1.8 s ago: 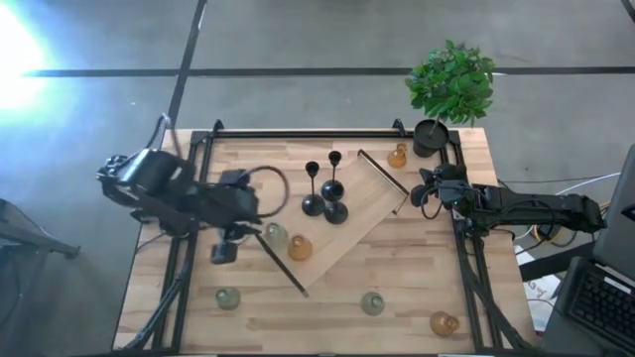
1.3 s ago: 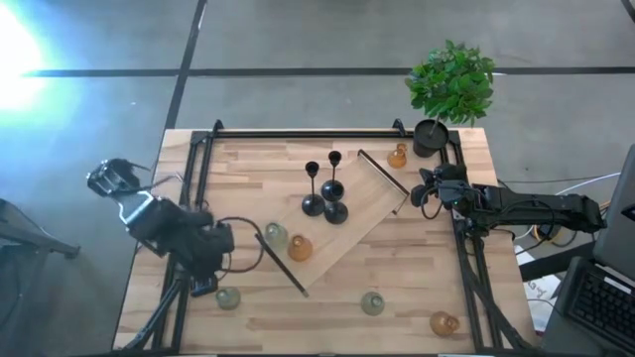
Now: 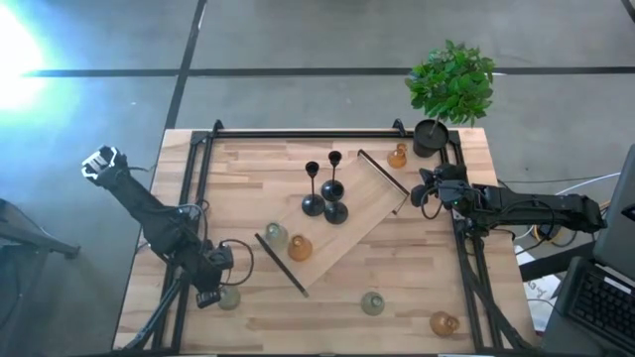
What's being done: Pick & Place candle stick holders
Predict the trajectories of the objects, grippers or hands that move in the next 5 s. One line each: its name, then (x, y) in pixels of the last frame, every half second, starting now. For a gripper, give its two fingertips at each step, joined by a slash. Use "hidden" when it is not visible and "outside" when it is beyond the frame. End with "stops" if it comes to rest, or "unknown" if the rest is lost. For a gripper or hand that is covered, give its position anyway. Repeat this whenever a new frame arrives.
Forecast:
green glass candle holder: (228, 298) (228, 298) (228, 298) (233, 294) (241, 286) (250, 278) (271, 263) (301, 243) (331, 223) stops
robot's left gripper: (217, 284)/(218, 289) (219, 289)/(219, 294) (220, 289)/(220, 293) (218, 289)/(218, 290) (217, 261)/(217, 262) (222, 265)/(222, 266) (264, 251)/(264, 252) (305, 224)/(305, 225) (315, 218)/(315, 219) (317, 216)/(318, 217) (320, 217)/(320, 218)
robot's right gripper: (419, 170)/(420, 170) (420, 170)/(420, 170) (420, 170)/(420, 170) (420, 169)/(420, 169) (431, 144)/(431, 144) (416, 155)/(416, 155) (380, 203)/(380, 203) (362, 217)/(362, 217) (343, 236)/(344, 223) (330, 231)/(332, 214) (328, 227)/(330, 209)

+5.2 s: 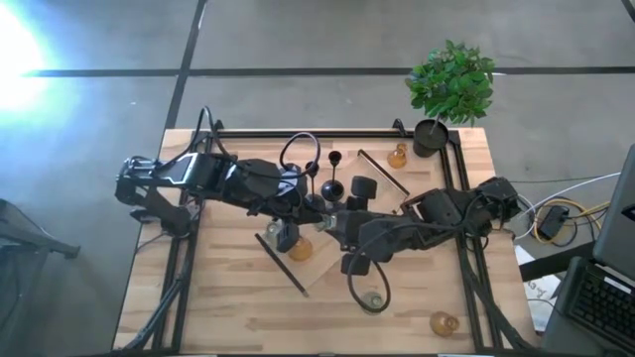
green glass candle holder: (331, 224) (331, 224) (334, 220) (343, 219) (357, 232) (358, 241) (350, 248) (343, 250) (342, 244) (333, 248) (330, 246)
robot's left gripper: (321, 216)/(322, 217) (322, 216)/(322, 217) (324, 212)/(324, 219) (309, 191)/(310, 200) (296, 177)/(297, 187) (285, 163)/(286, 173) (274, 154)/(276, 164) (267, 144)/(269, 154) stops
robot's right gripper: (327, 227)/(329, 210) (326, 225)/(327, 215) (327, 222)/(329, 213) (342, 218)/(345, 209) (352, 231)/(356, 223) (354, 240)/(357, 232) (345, 247)/(347, 239) (338, 249)/(338, 241) (338, 243)/(337, 236) (328, 247)/(328, 240) (325, 243)/(325, 236)

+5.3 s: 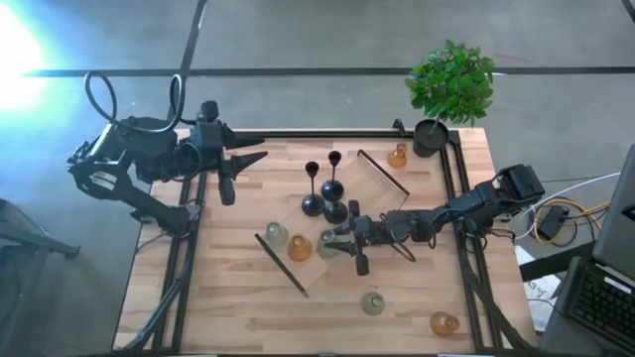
robot's left gripper: (264, 141)/(267, 150) (264, 141)/(267, 151) (264, 141)/(267, 151) (264, 141)/(267, 151) (264, 141)/(267, 151) (264, 142)/(266, 152) (263, 142)/(266, 152) (263, 144)/(265, 154) (256, 145)/(258, 155) (246, 146)/(248, 155) (236, 141)/(240, 149)
robot's right gripper: (324, 243)/(323, 236) (323, 245)/(323, 235) (323, 247)/(322, 233) (325, 247)/(324, 230) (334, 244)/(333, 228) (359, 239)/(358, 226) (380, 232)/(380, 227) (388, 229)/(388, 229) (393, 223)/(393, 223) (404, 226)/(404, 226) (403, 243)/(403, 242)

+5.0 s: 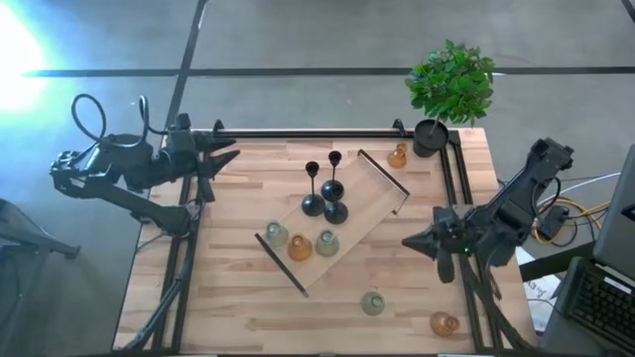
robot's right gripper: (403, 243)/(403, 242) (428, 265)/(428, 265) (455, 288)/(455, 288) (468, 313)/(468, 313) (465, 309)/(465, 309) (455, 305)/(455, 304) (457, 316)/(461, 308) (461, 321)/(468, 307) (454, 322)/(459, 308) (454, 326)/(458, 313) (442, 312)/(443, 311)

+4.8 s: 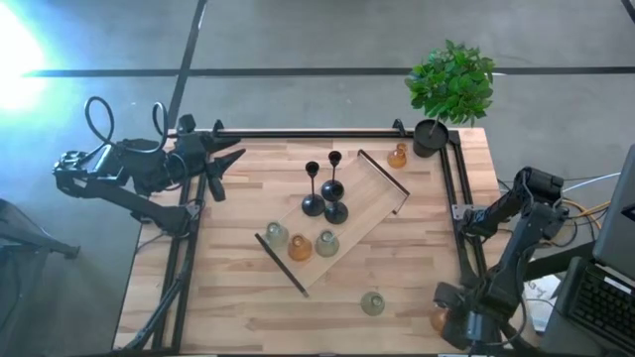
amber glass candle holder: (443, 320) (430, 304) (416, 287) (402, 270) (388, 253) (386, 252) stops
robot's right gripper: (451, 319)/(452, 314) (433, 302)/(433, 301) (422, 281)/(422, 280) (405, 256)/(406, 255) (393, 248)/(394, 247) (388, 247)/(392, 240) (387, 245)/(392, 235) (391, 248)/(394, 240) (402, 264)/(405, 257) (391, 260)/(398, 250) (385, 254)/(396, 243)

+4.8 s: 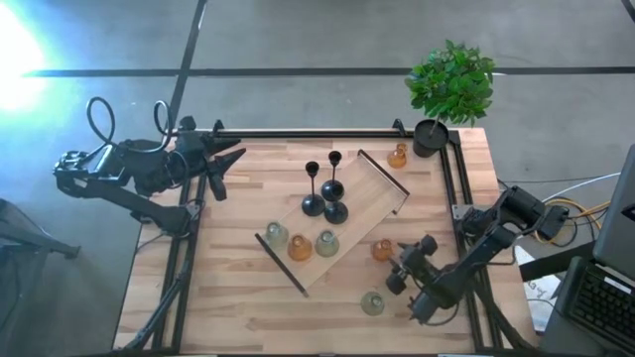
amber glass candle holder: (383, 250) (383, 250) (383, 250) (387, 252) (390, 231) (382, 220) (373, 217) (370, 208) (368, 196) (366, 186) (365, 181)
robot's right gripper: (386, 256)/(396, 245) (379, 255)/(389, 245) (377, 249)/(384, 241) (378, 252)/(382, 246) (385, 228)/(389, 222) (376, 212)/(380, 206) (365, 215)/(369, 209) (362, 213)/(366, 207) (361, 198)/(365, 192) (358, 182)/(362, 176) (357, 179)/(361, 173)

